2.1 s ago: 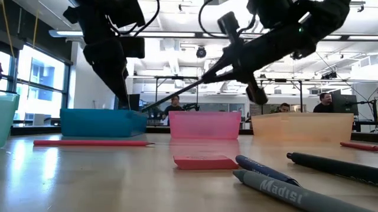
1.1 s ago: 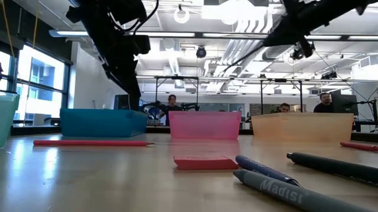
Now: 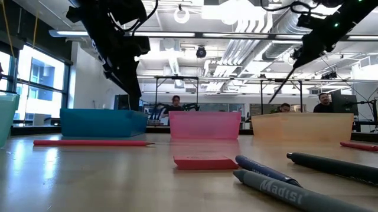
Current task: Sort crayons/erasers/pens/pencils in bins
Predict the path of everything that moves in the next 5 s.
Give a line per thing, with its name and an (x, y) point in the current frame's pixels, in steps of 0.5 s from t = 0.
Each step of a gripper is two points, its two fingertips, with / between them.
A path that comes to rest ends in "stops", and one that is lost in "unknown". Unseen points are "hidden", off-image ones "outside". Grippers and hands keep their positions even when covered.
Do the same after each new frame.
dark pencil: (282, 84) (282, 99) (281, 108) hidden hidden hidden hidden hidden hidden hidden hidden
robot's left gripper: (137, 97)/(140, 97) (137, 97)/(139, 97) (137, 97)/(139, 97) (132, 100)/(133, 99) (119, 105)/(118, 104) (118, 105)/(116, 104) (119, 105)/(117, 104) (120, 105)/(118, 103) (124, 104)/(123, 102) (132, 100)/(132, 98) (133, 100)/(132, 97)
robot's right gripper: (294, 68)/(294, 68) (288, 84)/(288, 84) (288, 95)/(289, 95) (282, 98)/(291, 99) (272, 79)/(281, 83) (282, 72)/(293, 79) (316, 96)/(331, 100) (349, 126)/(366, 127) (356, 143)/(374, 145) (373, 153)/outside outside

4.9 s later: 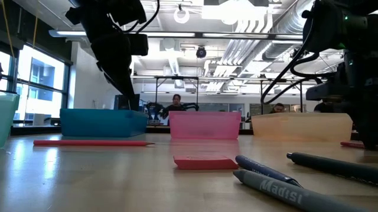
red crayon: (360, 145) (357, 145) (324, 129) (268, 87) (236, 41) hidden hidden hidden hidden hidden (194, 26)
robot's left gripper: (133, 100)/(133, 98) (132, 100)/(131, 97) (126, 103)/(125, 98) (142, 87)/(138, 73) (178, 46)/(175, 25) (196, 13)/outside outside outside outside outside (195, 17)/(195, 15)
robot's right gripper: outside (374, 150)/(374, 150) (330, 132)/(330, 133) (272, 94)/(272, 94) (232, 35)/(232, 35) outside outside outside outside outside outside/(209, 14)

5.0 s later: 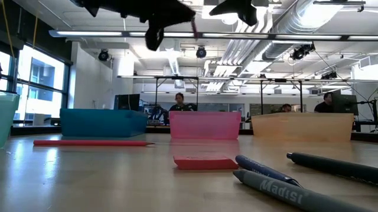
red crayon: (194, 26) (139, 47) (64, 44) hidden hidden hidden hidden hidden hidden hidden hidden
robot's left gripper: (195, 17)/(195, 15) (150, 40)/(150, 38) (65, 44)/(66, 42) outside outside outside (56, 44)/(58, 33) (121, 48)/(122, 41) (140, 44)/(142, 34) (144, 69)/(147, 61) (145, 104)/(148, 99)
robot's right gripper: outside/(209, 14) (216, 19)/(220, 33) (216, 25)/(220, 37) (216, 26)/(220, 37) (221, 31)/(225, 42) (223, 33)/(227, 43) (222, 34)/(227, 44) (226, 38)/(232, 48) (242, 53)/(249, 59) (249, 57)/(256, 63) (249, 58)/(255, 63)

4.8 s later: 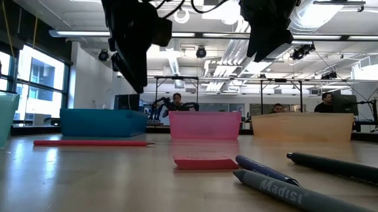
red pencil: (93, 143) (93, 143) (93, 143) (93, 143) (93, 143) (94, 143) (94, 143) (97, 142) (104, 138) (116, 133) (126, 136)
robot's left gripper: (142, 92)/(145, 87) (143, 119)/(147, 115) (146, 127)/(148, 125) (145, 143)/(147, 144) (143, 148)/(142, 150) (141, 153)/(140, 155) (141, 154)/(141, 154) (145, 150)/(144, 150) (158, 136)/(159, 135) (168, 126)/(168, 126) (185, 112)/(185, 112)
robot's right gripper: (249, 58)/(255, 63) (248, 57)/(255, 62) (246, 59)/(255, 64) (246, 59)/(255, 64) (246, 59)/(255, 64) (252, 55)/(261, 61) (269, 50)/(275, 54) (288, 56)/(289, 62) (286, 58)/(290, 69) (301, 39)/(306, 56) (318, 14)/(321, 36)

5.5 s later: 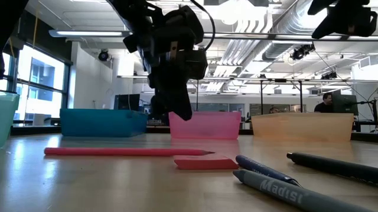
red pencil: (128, 152) (122, 155) (118, 156) stops
black pen: (337, 167) (337, 167) (337, 167) (337, 167) (337, 167) (337, 167) (337, 167) (337, 167) (340, 164) (348, 164) (348, 151)
robot's left gripper: (188, 119)/(188, 118) (180, 118)/(182, 110) (133, 89)/(133, 83) (103, 61)/(102, 55) (91, 77)/(89, 73) (72, 80)/(69, 75) (76, 80)/(73, 77) stops
robot's right gripper: (311, 16)/(315, 37) (311, 16)/(313, 37) outside/(292, 17) (276, 4)/(284, 24) (266, 27)/(288, 41) (296, 76)/(326, 84) (290, 132)/(325, 135) (298, 166)/(332, 166) (318, 165)/(328, 164) (339, 165)/(346, 164) (342, 154)/(349, 154)

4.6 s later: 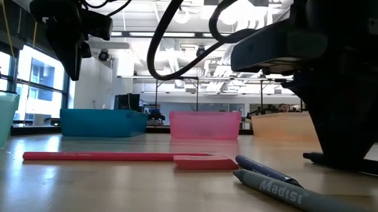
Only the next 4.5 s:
black pen: (350, 164) (344, 133) (322, 42) hidden hidden hidden hidden hidden hidden (160, 27)
robot's left gripper: (76, 80)/(73, 77) (77, 81)/(72, 76) (95, 64)/(86, 53) (131, 16)/outside outside outside outside outside outside (169, 24)/(169, 23)
robot's right gripper: (344, 167)/(351, 166) (333, 146)/(339, 146) (273, 53)/(278, 54) outside outside outside outside outside outside outside

